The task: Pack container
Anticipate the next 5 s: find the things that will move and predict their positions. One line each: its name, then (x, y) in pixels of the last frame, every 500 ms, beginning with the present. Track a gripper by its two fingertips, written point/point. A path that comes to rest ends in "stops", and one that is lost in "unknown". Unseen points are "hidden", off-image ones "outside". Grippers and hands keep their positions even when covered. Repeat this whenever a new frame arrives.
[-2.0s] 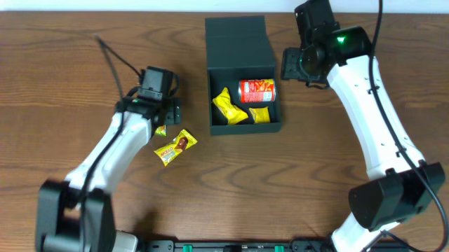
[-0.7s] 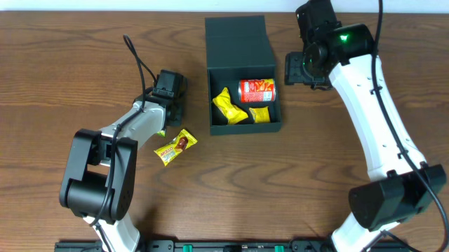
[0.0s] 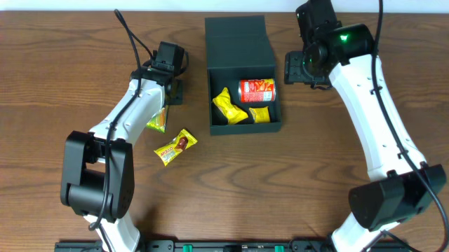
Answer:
green snack packet: (160, 115) (161, 115) (162, 115) (163, 115) (164, 118) (166, 120) (166, 120) (166, 120) (166, 119) (166, 118) (170, 111)
left gripper: (153, 102)/(175, 105) (154, 109)/(174, 113) (155, 113)/(174, 117) (156, 113)/(173, 116) (156, 108)/(175, 110) (155, 106)/(177, 108) (156, 110)/(178, 113) (157, 114)/(178, 117) (158, 116)/(178, 119) (161, 115)/(175, 118) (165, 106)/(178, 109)

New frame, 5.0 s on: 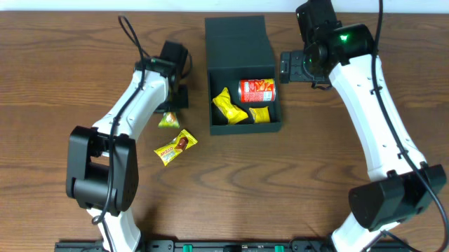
green snack packet: (170, 111) (213, 87) (217, 92) (222, 97) (220, 97) (219, 98) (217, 97) stops
left gripper: (165, 106)/(178, 109) (207, 84)/(220, 87) (212, 88)/(225, 92) (217, 92)/(230, 97) (212, 91)/(227, 96) (207, 89)/(224, 95) (188, 117)/(206, 127) (174, 134)/(192, 146) (160, 143)/(179, 155) (139, 158)/(161, 171) (137, 162)/(161, 172)
right gripper: (282, 77)/(290, 78) (300, 71)/(307, 72) (305, 73)/(313, 73) (310, 74)/(318, 75) (310, 76)/(317, 76) (309, 77)/(317, 78) (309, 79)/(317, 80) (309, 81)/(317, 81) (309, 81)/(316, 81) (308, 80)/(316, 80) (307, 77)/(315, 78)

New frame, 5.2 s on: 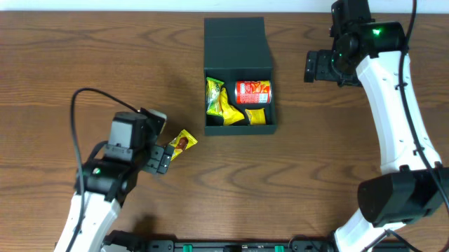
left gripper: (142, 160)/(165, 169) (153, 150)/(172, 165) (163, 141)/(179, 161) (169, 137)/(181, 157) (170, 138)/(180, 155) (171, 140)/(179, 154) (171, 141)/(180, 152) (169, 136)/(184, 151) (170, 134)/(188, 150) (170, 133)/(187, 148) (170, 132)/(184, 144)

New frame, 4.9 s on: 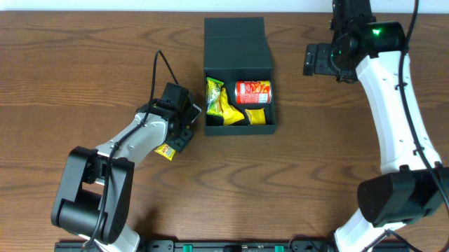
yellow Apollo snack packet: (174, 142) (173, 140) (179, 118) (192, 97) (211, 86) (224, 94) hidden (228, 95) stops
left gripper: (170, 132)/(184, 145) (170, 131)/(183, 143) (175, 111)/(188, 121) (187, 93)/(201, 100) (205, 86)/(219, 90) (219, 90)/(233, 96) (221, 89)/(239, 97) (217, 78)/(241, 85) (160, 48)/(185, 57) (128, 31)/(141, 47) (168, 36)/(162, 52)
right gripper: (305, 69)/(313, 70) (305, 69)/(313, 69) (305, 69)/(313, 69) (305, 68)/(313, 69) (305, 68)/(313, 69) (305, 68)/(313, 69) (307, 68)/(315, 69) (309, 67)/(316, 68) (303, 67)/(311, 68) (310, 59)/(317, 61) (319, 38)/(325, 43)

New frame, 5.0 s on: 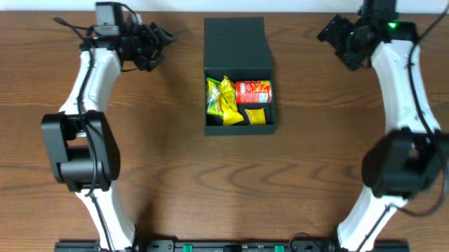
green snack packet: (215, 96) (215, 96) (215, 96) (215, 96) (215, 94) (215, 89) (215, 85) hidden hidden hidden hidden
yellow Apollo snack packet: (228, 95) (228, 95) (228, 95) (228, 95) (228, 93) (229, 89) (230, 85) hidden hidden hidden hidden
dark box with hinged lid: (239, 76) (239, 76) (239, 76) (239, 76) (240, 74) (243, 68) (245, 63) (244, 73) (241, 87) (240, 94) (240, 94)
left gripper: (171, 36)/(164, 52) (175, 50)/(170, 60) (187, 54)/(183, 63) (194, 57)/(190, 65) (207, 53)/(205, 60) (210, 42)/(208, 47) (213, 30)/(211, 35) (217, 31)/(215, 35) (221, 35)/(220, 39) (223, 30)/(222, 33) (222, 12)/(222, 15)
right gripper: (320, 36)/(326, 41) (297, 57)/(300, 61) (290, 46)/(293, 50) (283, 45)/(286, 50) (271, 55)/(273, 60) (277, 48)/(278, 53) (282, 41)/(282, 46) (273, 39)/(274, 43) (262, 38)/(262, 41) (256, 31)/(257, 34) (260, 17)/(260, 20)

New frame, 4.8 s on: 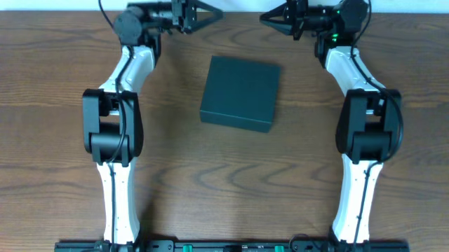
dark box with hinged lid: (240, 94) (240, 94) (240, 94) (240, 94) (240, 94) (240, 94) (240, 94) (247, 91) (249, 80) (248, 81) (239, 90)
left gripper: (222, 12)/(222, 15) outside outside (181, 12)/(182, 18) (171, 63)/(186, 65) (187, 76)/(196, 77) (202, 85)/(207, 87) (210, 88)/(215, 89) (213, 77)/(219, 78) (213, 77)/(218, 78) (205, 86)/(210, 87)
right gripper: (260, 17)/(260, 20) outside outside (303, 14)/(307, 20) (303, 65)/(310, 66) (286, 76)/(292, 78) (272, 85)/(277, 87) (274, 78)/(280, 80) (275, 69)/(281, 72) (274, 69)/(280, 72) (265, 76)/(270, 79)

